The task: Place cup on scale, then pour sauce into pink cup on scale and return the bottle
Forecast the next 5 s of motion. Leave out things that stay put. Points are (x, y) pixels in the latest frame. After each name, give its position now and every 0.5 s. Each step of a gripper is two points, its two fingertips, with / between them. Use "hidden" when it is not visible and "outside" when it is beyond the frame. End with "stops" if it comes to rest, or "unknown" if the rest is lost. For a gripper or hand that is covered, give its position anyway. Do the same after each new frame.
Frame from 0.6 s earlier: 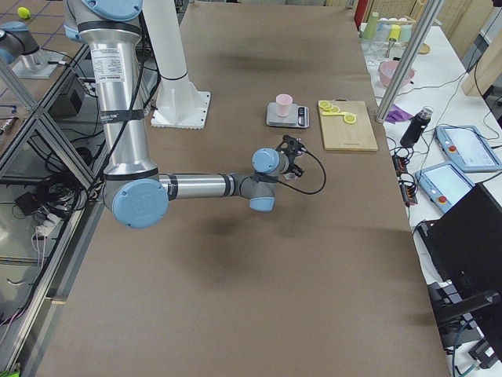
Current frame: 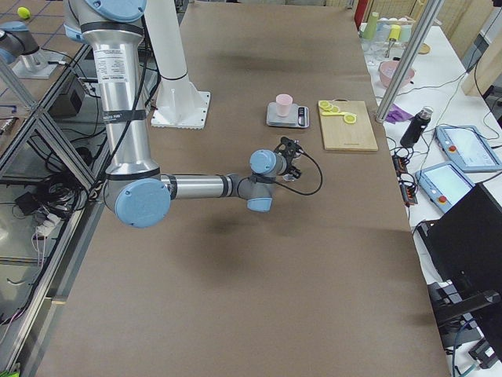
robot's right gripper: (286, 164)/(298, 172) (285, 168)/(296, 176) (284, 170)/(296, 177) (284, 168)/(295, 176) (281, 166)/(297, 177) (276, 170)/(292, 182) (269, 183)/(285, 197) (282, 215)/(294, 234) (292, 262)/(297, 287) (303, 263)/(303, 290) (308, 248)/(308, 275)

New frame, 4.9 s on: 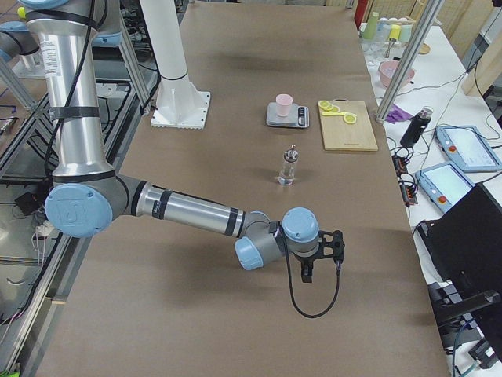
robot's right gripper: (309, 248)/(309, 275) (303, 247)/(305, 274) (292, 248)/(295, 275) (286, 251)/(288, 278) (280, 254)/(281, 281) (277, 254)/(278, 281) (276, 252)/(277, 280) (275, 252)/(277, 279) stops

